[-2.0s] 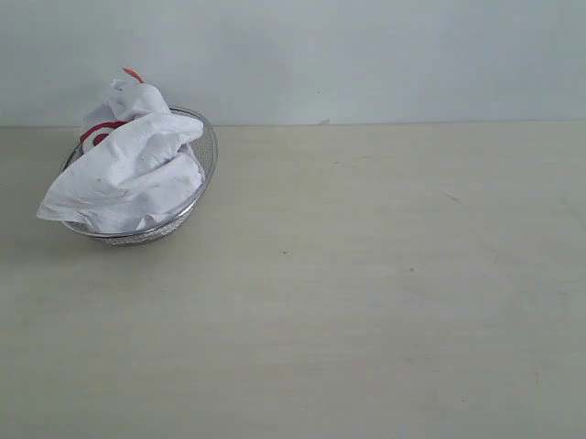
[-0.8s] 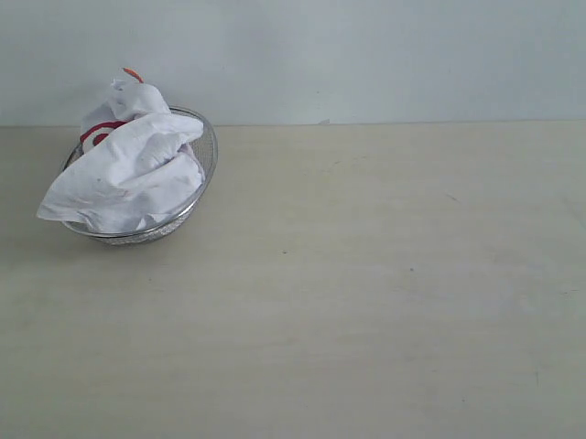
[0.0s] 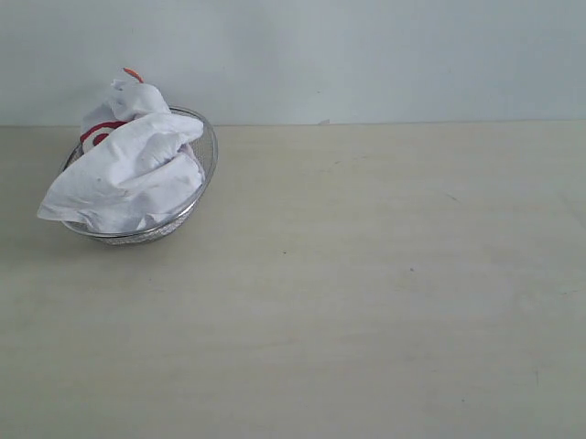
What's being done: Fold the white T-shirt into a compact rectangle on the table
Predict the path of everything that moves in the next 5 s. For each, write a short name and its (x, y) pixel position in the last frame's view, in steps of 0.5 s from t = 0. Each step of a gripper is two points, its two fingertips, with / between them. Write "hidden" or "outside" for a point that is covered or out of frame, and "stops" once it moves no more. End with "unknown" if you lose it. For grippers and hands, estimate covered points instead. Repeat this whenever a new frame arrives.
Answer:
white T-shirt: (128, 165) (128, 165) (128, 165) (128, 165) (128, 165) (128, 165) (128, 167) (128, 169) (129, 168) (133, 149) (137, 118)
robot's left gripper: outside outside outside outside (0, 52)/(4, 51) (59, 57)/(62, 56) (120, 96)/(142, 87) (131, 113)/(163, 95) (160, 115)/(180, 106) (170, 70)/(173, 69) outside
robot's right gripper: outside outside (388, 90)/(388, 90) (326, 32)/(326, 32) (285, 40)/(285, 40) (274, 53)/(274, 53) (313, 69)/(313, 69) (317, 72)/(317, 72) (317, 74)/(317, 74) (341, 57)/(342, 57) (356, 91)/(356, 91)

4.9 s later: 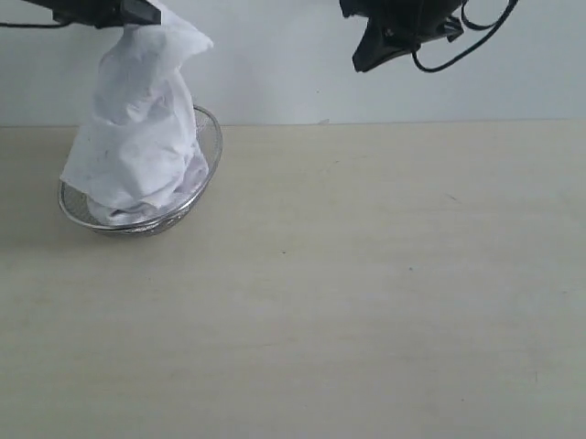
white T-shirt: (139, 126) (128, 87) (118, 123) (107, 159) (108, 191) (156, 206) (203, 221) (225, 229) (226, 230) (224, 228) (227, 223)
robot's left gripper: (158, 17)/(161, 16) outside outside outside outside outside (273, 52)/(276, 51) (313, 104)/(316, 103) (302, 97)/(305, 97) (300, 82)/(303, 82) (295, 90)/(298, 90)
robot's right gripper: (353, 70)/(354, 70) (405, 96)/(405, 96) (421, 66)/(421, 66) (412, 39)/(412, 39) (429, 58)/(429, 58) (429, 62)/(429, 62) (436, 80)/(436, 80) (395, 164)/(395, 164) (339, 191)/(370, 178) (319, 211)/(350, 193) (331, 201)/(332, 201)

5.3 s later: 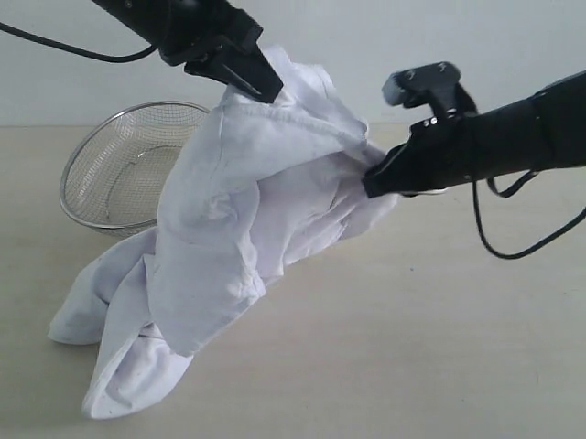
white T-shirt: (231, 219) (282, 173) (331, 126) (322, 123) (320, 127) (345, 151) (407, 197) (438, 232) (428, 258) (434, 296) (433, 302)
robot's left gripper: (276, 95)/(279, 95) (264, 75)/(267, 76) outside outside outside outside outside outside outside outside outside
robot's right gripper: (368, 182)/(368, 182) (475, 84)/(476, 84) (498, 16)/(499, 15) outside outside outside outside outside (433, 25)/(434, 25) (413, 98)/(446, 110) (413, 81)/(421, 85)

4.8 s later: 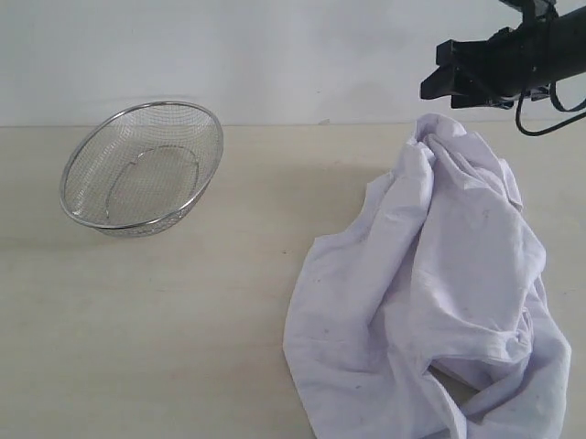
white T-shirt: (433, 302) (433, 302) (433, 302) (433, 301) (429, 295) (423, 277) (415, 265) (414, 262) stops
robot's left gripper: outside outside outside outside outside outside outside outside outside (32, 15)/(36, 15) (66, 106)/(70, 106)
robot's right gripper: (418, 90)/(446, 100) (356, 169)/(356, 169) (328, 260)/(328, 260) (321, 266)/(321, 266) (302, 257)/(302, 257) (283, 224)/(283, 224) (271, 200)/(271, 200) (280, 170)/(280, 170) (289, 131)/(289, 131) (290, 108)/(290, 108) (332, 104)/(332, 104)

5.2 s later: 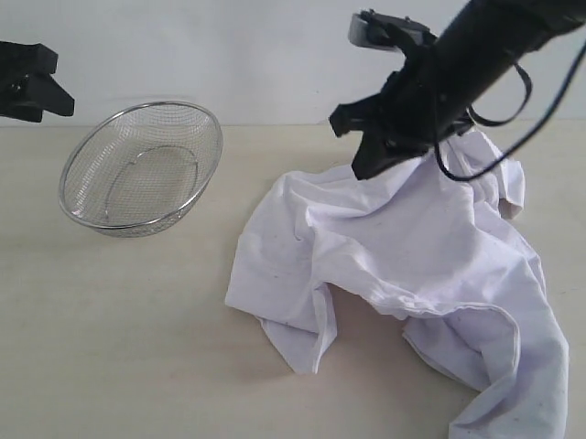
wire mesh basket: (141, 169) (141, 169) (141, 169) (139, 179) (123, 175) (97, 170) (78, 170) (74, 173) stops
robot's left gripper: (46, 114)/(76, 108) (50, 145)/(84, 139) (64, 184)/(96, 178) (78, 177)/(81, 176) (68, 180)/(72, 179) (33, 176)/(36, 175) (8, 171)/(12, 170) outside/(12, 175) outside/(15, 149) (181, 130)/(184, 129) (250, 228)/(253, 227)
robot's right gripper: (353, 171)/(353, 171) (407, 145)/(407, 145) (405, 141)/(405, 141) (404, 138)/(404, 138) (404, 137)/(404, 137) (405, 130)/(405, 130) (404, 129)/(404, 129) (402, 128)/(402, 128) (414, 135)/(414, 135) (473, 180)/(473, 180) (462, 181)/(462, 181)

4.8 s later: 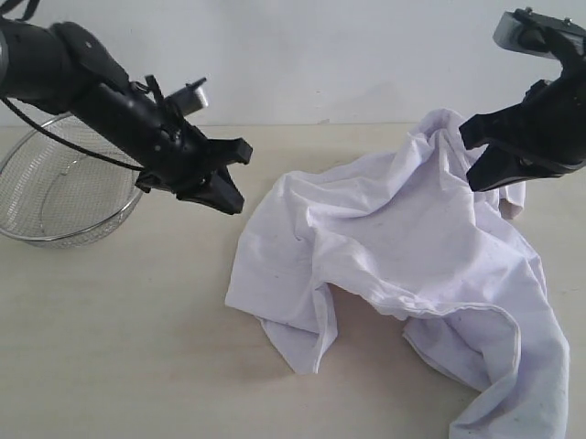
white T-shirt: (414, 260) (414, 260) (414, 260) (407, 259) (406, 258) (406, 258) (406, 258) (404, 253) (403, 248) stops
robot's left gripper: (239, 209)/(242, 208) (276, 242)/(279, 242) (274, 260)/(277, 261) (241, 231)/(244, 231) (251, 192)/(254, 192) (250, 217)/(252, 218) (249, 230)/(252, 231) (233, 214)/(235, 216) (225, 187)/(227, 188) (250, 104)/(253, 104) (229, 43)/(232, 44)
robot's right gripper: (468, 182)/(468, 182) (460, 181)/(460, 181) (457, 180)/(457, 180) (455, 179)/(455, 179) (453, 180)/(453, 180) (454, 180)/(454, 180) (454, 180)/(454, 180) (454, 181)/(454, 181) (452, 195)/(452, 195) (440, 223)/(472, 222) (451, 323)/(488, 322)

